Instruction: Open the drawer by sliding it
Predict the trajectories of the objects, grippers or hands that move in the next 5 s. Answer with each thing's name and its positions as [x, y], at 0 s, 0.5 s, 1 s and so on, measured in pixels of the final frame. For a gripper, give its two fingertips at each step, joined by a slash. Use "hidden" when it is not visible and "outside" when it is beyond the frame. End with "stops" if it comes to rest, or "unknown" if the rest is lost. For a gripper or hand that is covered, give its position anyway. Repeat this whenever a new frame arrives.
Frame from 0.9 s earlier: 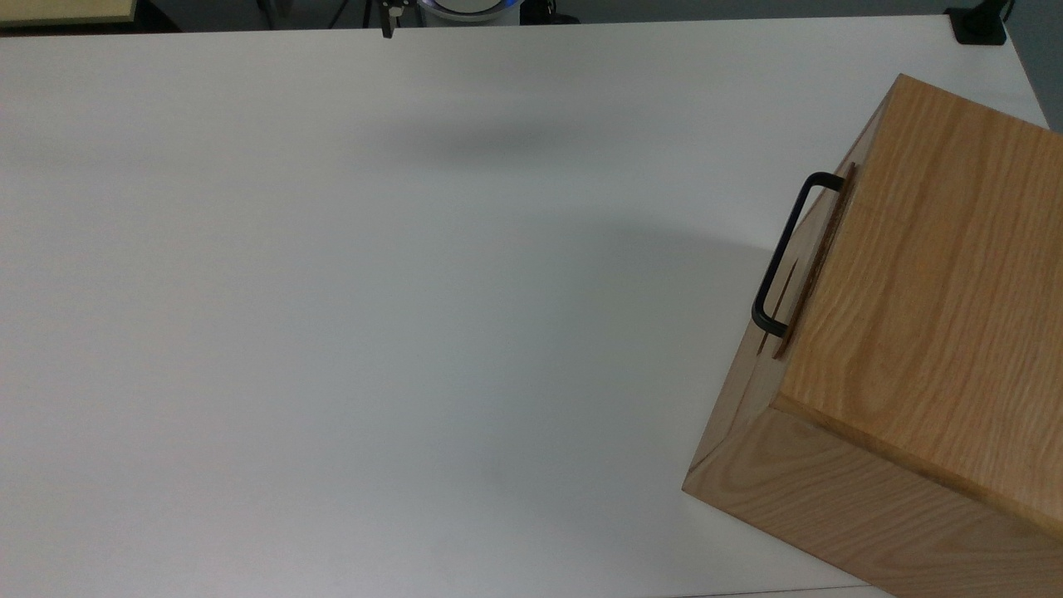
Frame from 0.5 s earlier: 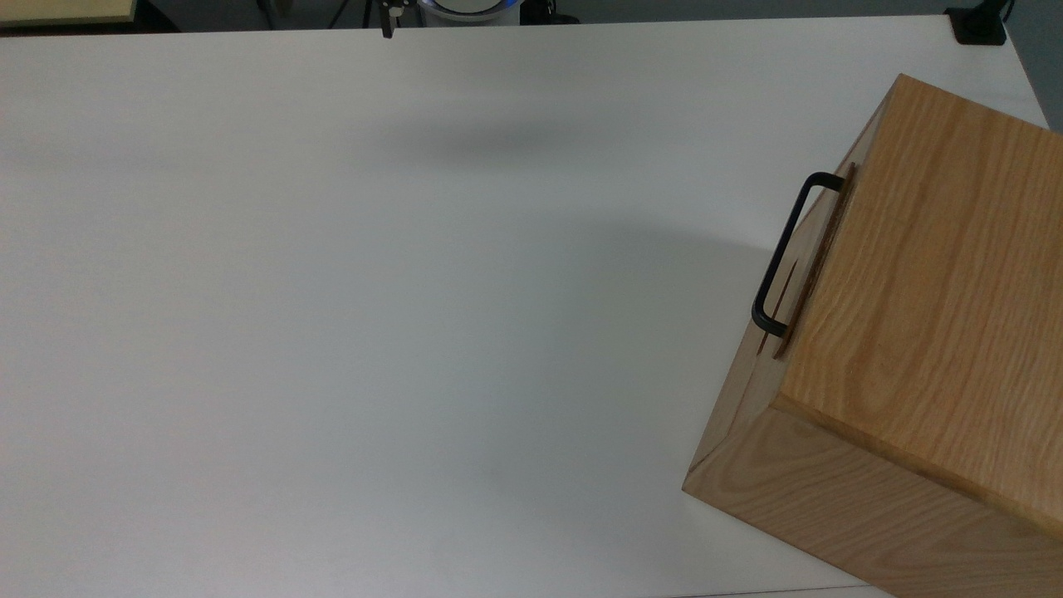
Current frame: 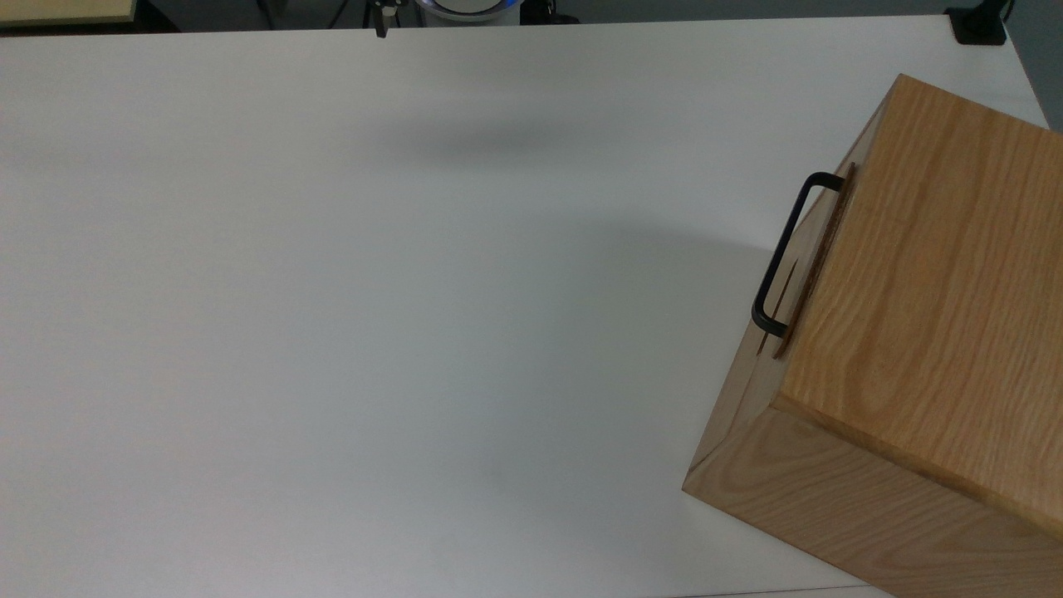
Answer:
wooden drawer with black handle: [973, 332] [973, 332] [973, 332] [973, 332] [973, 332] [973, 332] [973, 332] [973, 332] [973, 332] [958, 328] [902, 306]
gripper: [287, 19]/[381, 37] [302, 22]/[395, 37] [366, 37]/[456, 39] [475, 123]/[553, 119] [631, 181]/[713, 179] [750, 225]/[835, 225] [777, 244]/[837, 245] [787, 246]/[836, 246] [786, 246]/[835, 246] [777, 244]/[826, 244] [720, 224]/[767, 224]

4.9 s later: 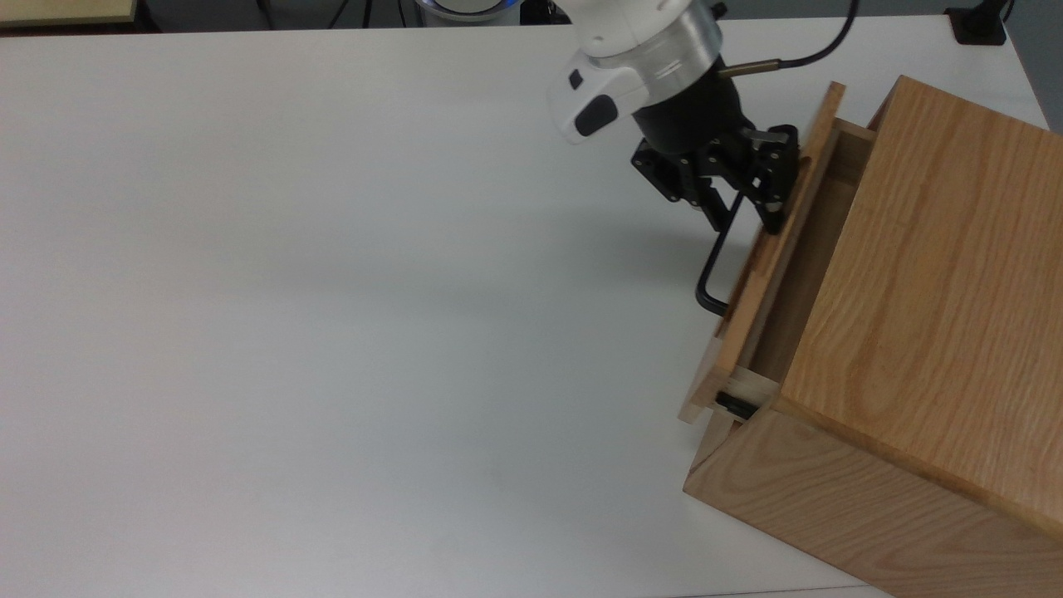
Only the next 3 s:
wooden drawer with black handle: [914, 311] [808, 268] [728, 235] [693, 220] stops
gripper: [727, 226]/[774, 226] [634, 192]/[677, 191] [545, 158]/[584, 158] [515, 144]/[551, 143] [480, 133]/[550, 134] [381, 52]/[461, 59] [292, 19]/[383, 34]

